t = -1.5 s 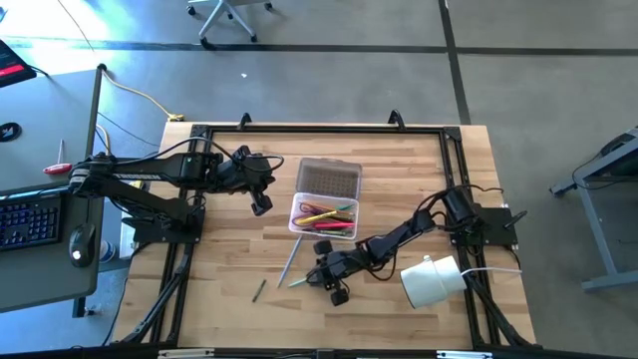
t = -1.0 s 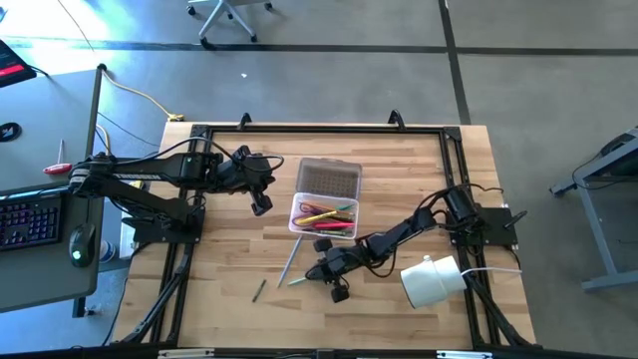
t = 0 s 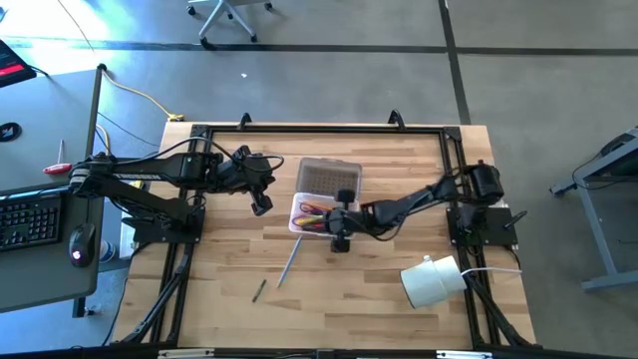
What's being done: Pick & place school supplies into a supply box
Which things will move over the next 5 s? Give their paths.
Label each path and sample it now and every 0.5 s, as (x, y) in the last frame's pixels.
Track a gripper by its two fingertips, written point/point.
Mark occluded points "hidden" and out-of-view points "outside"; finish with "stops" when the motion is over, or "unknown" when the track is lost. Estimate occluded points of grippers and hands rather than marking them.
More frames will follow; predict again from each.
dark green crayon: (259, 290) (259, 290) (259, 290) (259, 290) (259, 290) (259, 290) hidden hidden hidden (274, 266) (281, 233)
robot's left gripper: (274, 177)/(275, 179) (274, 177)/(275, 179) (274, 176)/(275, 179) (246, 232)/(246, 234) (243, 272)/(244, 274) (239, 280)/(241, 285) (253, 286)/(259, 295) (255, 282)/(260, 291) (258, 281)/(259, 283) (285, 251)/(285, 251) (293, 221)/(294, 224)
robot's right gripper: (325, 220)/(325, 220) (312, 225)/(312, 221) (300, 260)/(298, 253) (290, 262)/(288, 254) (300, 265)/(298, 258) (301, 257)/(299, 251) (299, 251)/(297, 244) (313, 253)/(310, 246) (335, 272)/(332, 264) (336, 272)/(333, 264) (342, 270)/(339, 262)

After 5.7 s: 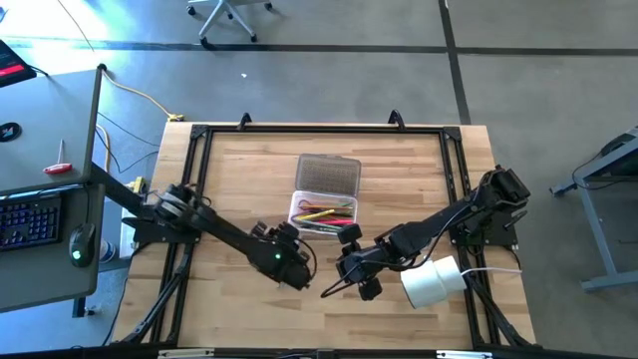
dark green crayon: (274, 229) (274, 229) (274, 229) (274, 229) (274, 229) (274, 229) hidden hidden hidden (256, 195) hidden
robot's left gripper: (281, 231)/(291, 237) (279, 233)/(288, 238) (260, 231)/(270, 237) (254, 226)/(263, 234) (270, 228)/(279, 234) (275, 225)/(284, 231) (247, 194)/(254, 201) (253, 181)/(260, 188) (253, 184)/(259, 190) (258, 192)/(259, 192) (260, 199)/(268, 203)

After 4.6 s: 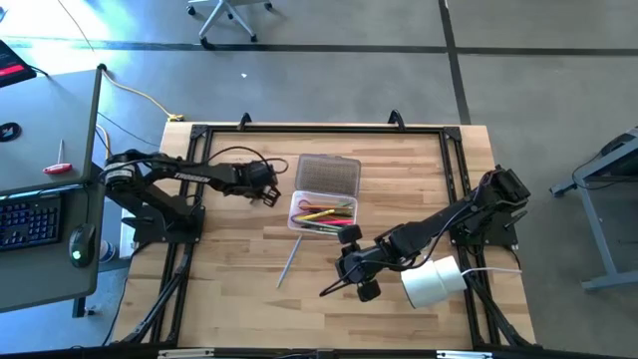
dark green crayon: (256, 195) hidden (266, 202) (267, 202) (281, 204) hidden hidden hidden (311, 217) stops
robot's left gripper: (259, 193)/(260, 194) (260, 201)/(268, 205) (260, 204)/(266, 206) (260, 202)/(266, 204) (274, 205)/(276, 206) (309, 209)/(311, 210) (313, 212)/(317, 217) (322, 207)/(327, 215) (280, 195)/(285, 203) (251, 213)/(256, 222) (252, 205)/(258, 214)
robot's right gripper: (341, 272)/(339, 264) (342, 274)/(340, 266) (341, 274)/(340, 266) (340, 271)/(340, 263) (340, 271)/(340, 263) (344, 278)/(343, 270) (343, 278)/(342, 269) (339, 277)/(338, 268) (316, 286)/(313, 278) (291, 273)/(289, 265) (286, 276)/(283, 269)

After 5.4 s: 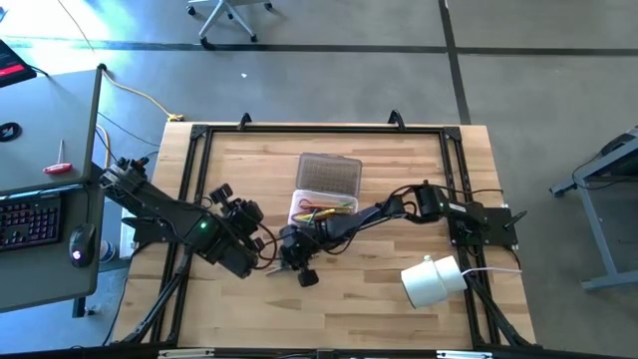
gray-blue pencil: (293, 264) hidden hidden hidden (319, 219) (320, 220) (320, 220) (320, 220) (320, 220) (319, 220) hidden
robot's left gripper: (253, 202)/(258, 210) (253, 202)/(258, 210) (253, 202)/(259, 210) (253, 202)/(259, 210) (253, 203)/(260, 211) (259, 190)/(266, 197) (266, 181)/(273, 187) (287, 220)/(287, 221) (298, 230)/(298, 231) stops
robot's right gripper: (291, 272)/(290, 271) (281, 270)/(281, 270) (304, 228)/(304, 228) (308, 214)/(308, 214) (309, 217)/(310, 212) (319, 202)/(320, 191) (344, 155)/(346, 150) (351, 146)/(351, 146) (349, 151)/(349, 151) (344, 164)/(344, 164) (339, 166)/(339, 166)

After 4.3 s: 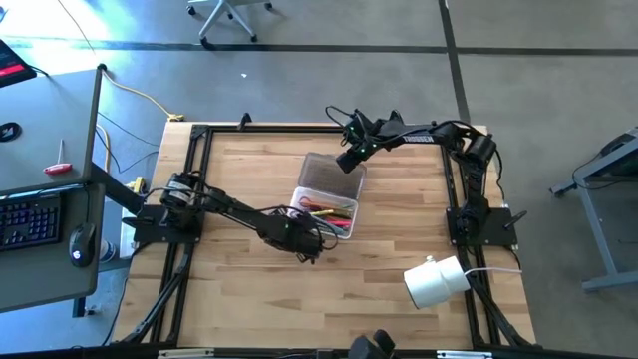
clear plastic supply box with lid: (328, 195) (326, 200) (325, 204) (323, 208) stops
robot's left gripper: (299, 227)/(299, 227) (299, 226)/(300, 227) (300, 225)/(300, 226) (303, 222)/(303, 223) (301, 228)/(302, 229) (290, 233)/(291, 234) (269, 217)/(270, 219) (255, 196)/(257, 199) (237, 183)/(237, 183) (221, 188)/(222, 191) (239, 240)/(239, 242)
robot's right gripper: (347, 160)/(347, 160) (341, 164)/(341, 164) (337, 172)/(337, 172) (332, 200)/(332, 200) (332, 203)/(332, 203) (331, 216)/(331, 216) (331, 208)/(331, 208) (363, 213)/(363, 213) (369, 226)/(369, 226) (372, 235)/(372, 235) (378, 229)/(378, 229)

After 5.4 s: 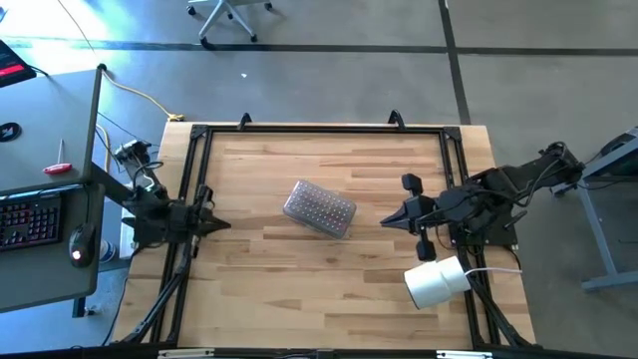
robot's left gripper: (231, 226)/(230, 228) (235, 225)/(234, 227) (245, 201)/(245, 204) stops
robot's right gripper: (382, 226)/(382, 226) (390, 214)/(390, 214) (406, 191)/(406, 190) (407, 200)/(407, 200) (402, 205)/(402, 205) (408, 206)/(408, 206) (409, 207)/(409, 207) (408, 207)/(408, 207) (405, 210)/(405, 210) stops

